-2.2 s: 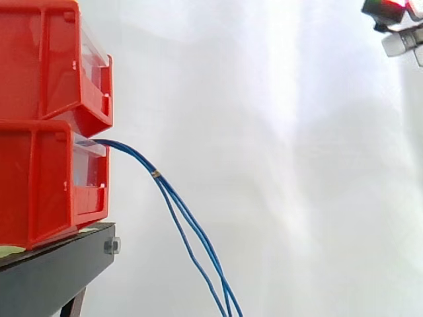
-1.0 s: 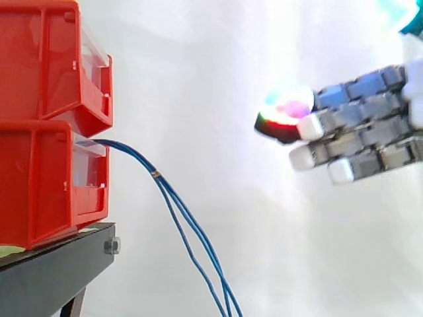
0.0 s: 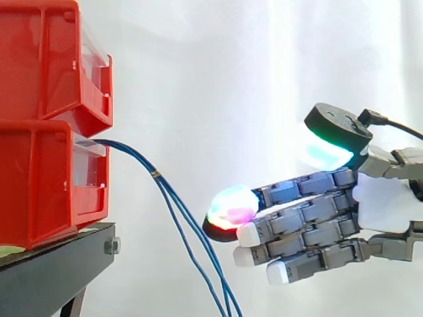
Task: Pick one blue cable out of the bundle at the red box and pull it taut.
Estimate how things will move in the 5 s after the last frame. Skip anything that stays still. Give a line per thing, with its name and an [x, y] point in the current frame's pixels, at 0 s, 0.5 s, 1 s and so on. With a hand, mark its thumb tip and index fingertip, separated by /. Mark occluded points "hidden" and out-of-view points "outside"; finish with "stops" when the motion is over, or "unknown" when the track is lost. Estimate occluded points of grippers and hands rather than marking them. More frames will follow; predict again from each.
robot hand: [305, 147]/[211, 209] [260, 140]/[173, 193] [213, 167]/[134, 209] [187, 195]/[108, 235] [181, 167]/[101, 217] [186, 164]/[107, 217] [190, 161]/[114, 217] [191, 168]/[123, 217] [189, 184]/[133, 218] [190, 175]/[134, 219] [190, 192]/[136, 226]

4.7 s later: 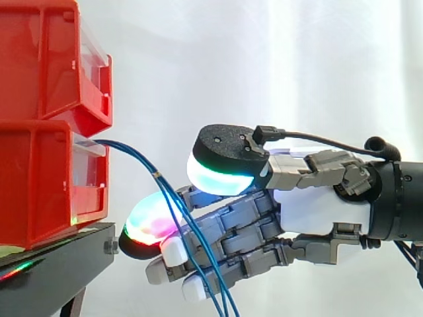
blue cable: [174, 217] [174, 217] [174, 217] [179, 215] [182, 214] [180, 214] [177, 213] [176, 212] [186, 208] [196, 205] [211, 200]
blue cable: [183, 211] [183, 211] [183, 211] [186, 211] [188, 211] [187, 210] [186, 210] [186, 209] [193, 206] [200, 203] [214, 200]
blue cable: [186, 209] [186, 209] [186, 209] [189, 209] [191, 209] [190, 208] [188, 208] [188, 207] [196, 204] [203, 201] [217, 198]
robot hand: [192, 170]/[133, 221] [190, 207]/[138, 229] [191, 208]/[145, 229] [177, 187]/[138, 201] [173, 181]/[140, 192] [175, 172]/[134, 194] [176, 162]/[125, 197] [178, 154]/[122, 198] [176, 161]/[138, 190] [175, 167]/[154, 182] [188, 168]/[171, 183]

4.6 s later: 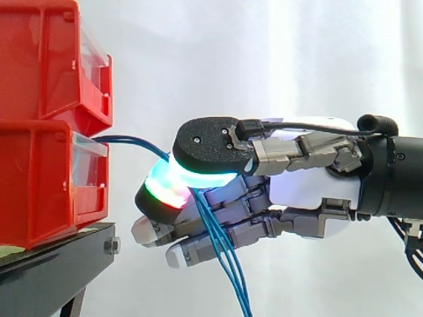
blue cable: [198, 204] [214, 199] [231, 195] [248, 190] [245, 195] [243, 200] [233, 198] [244, 187] [244, 189] [246, 188] [240, 186]
blue cable: [201, 203] [218, 199] [234, 195] [251, 192] [254, 200] [256, 209] [252, 211] [256, 196] [257, 197] [258, 195] [259, 198]
blue cable: [204, 201] [221, 198] [237, 195] [254, 192] [257, 200] [260, 209] [255, 211] [259, 195] [261, 197] [262, 195] [267, 202]
robot hand: [174, 168]/[157, 181] [191, 168]/[175, 183] [208, 168]/[193, 185] [224, 168]/[210, 187] [230, 179]/[217, 196] [237, 191]/[223, 206] [239, 197]/[224, 208] [235, 174]/[222, 188] [237, 175]/[223, 191] [235, 169]/[221, 191] [232, 174]/[222, 197]

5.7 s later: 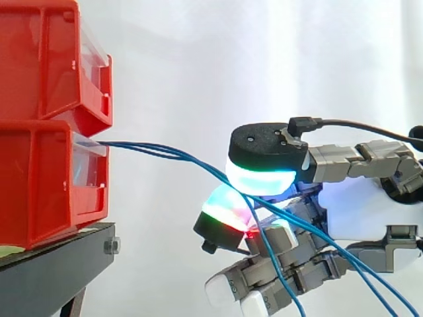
blue cable: [238, 190] [237, 190] [230, 188] [212, 195] [178, 209] stops
blue cable: [262, 203] [260, 203] [252, 205] [236, 197] [237, 197] [238, 198] [239, 199] [242, 199] [242, 195] [244, 192] [244, 192]
blue cable: [270, 206] [265, 205] [258, 208] [238, 197] [239, 196] [241, 197] [242, 198] [245, 199] [244, 192] [246, 189] [247, 189]
robot hand: [231, 178]/[221, 201] [231, 178]/[220, 201] [231, 184]/[217, 205] [231, 183]/[215, 205] [235, 165]/[217, 204] [236, 177]/[217, 206] [236, 189]/[218, 207] [237, 196]/[220, 208] [241, 193]/[224, 206] [245, 193]/[228, 204] [243, 188]/[229, 204]

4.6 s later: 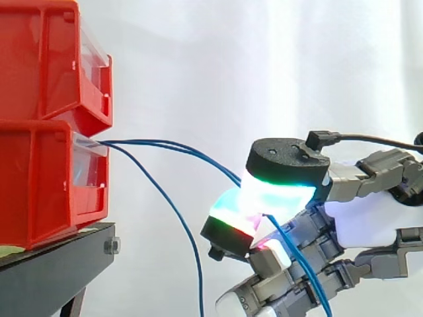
blue cable: [244, 192] [244, 192] [245, 192] [245, 192] [245, 192] [245, 192] [245, 192] [246, 192] [245, 192] [243, 192] [231, 197]
blue cable: [247, 189] [247, 190] [247, 190] [247, 190] [248, 191] [248, 191] [248, 191] [250, 191] [248, 191] [246, 190] [234, 195]
robot hand: [246, 193]/[229, 203] [243, 187]/[229, 204] [239, 181]/[229, 205] [240, 182]/[229, 205] [240, 182]/[229, 204] [240, 183]/[229, 204] [241, 183]/[230, 203] [242, 183]/[231, 203] [241, 184]/[229, 203] [240, 185]/[227, 203] [240, 203]/[215, 216]

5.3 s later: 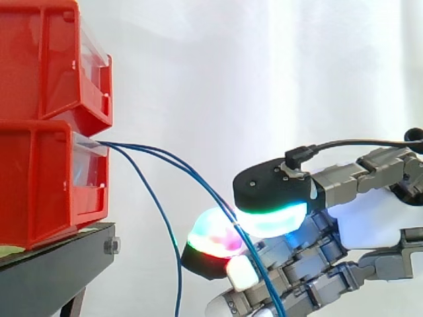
blue cable: [163, 213] [166, 212] [169, 212] [172, 212] [172, 212] [172, 212] [171, 213] [170, 214] [166, 215] [162, 216] [159, 217]
blue cable: [219, 202] [221, 202] [223, 203] [224, 203] [221, 203] [217, 204] [186, 210] [179, 211] [175, 212] [173, 212] [171, 213]
blue cable: [223, 200] [225, 200] [227, 200] [228, 200] [225, 200] [223, 201] [190, 206] [182, 207] [178, 208] stops
robot hand: [240, 221]/[204, 229] [241, 206]/[210, 222] [242, 192]/[216, 215] [243, 181]/[221, 209] [244, 186]/[220, 208] [245, 191]/[220, 207] [236, 194]/[211, 208] [214, 218]/[187, 234] [200, 250]/[169, 273] [197, 260]/[164, 281] [195, 269]/[159, 289]

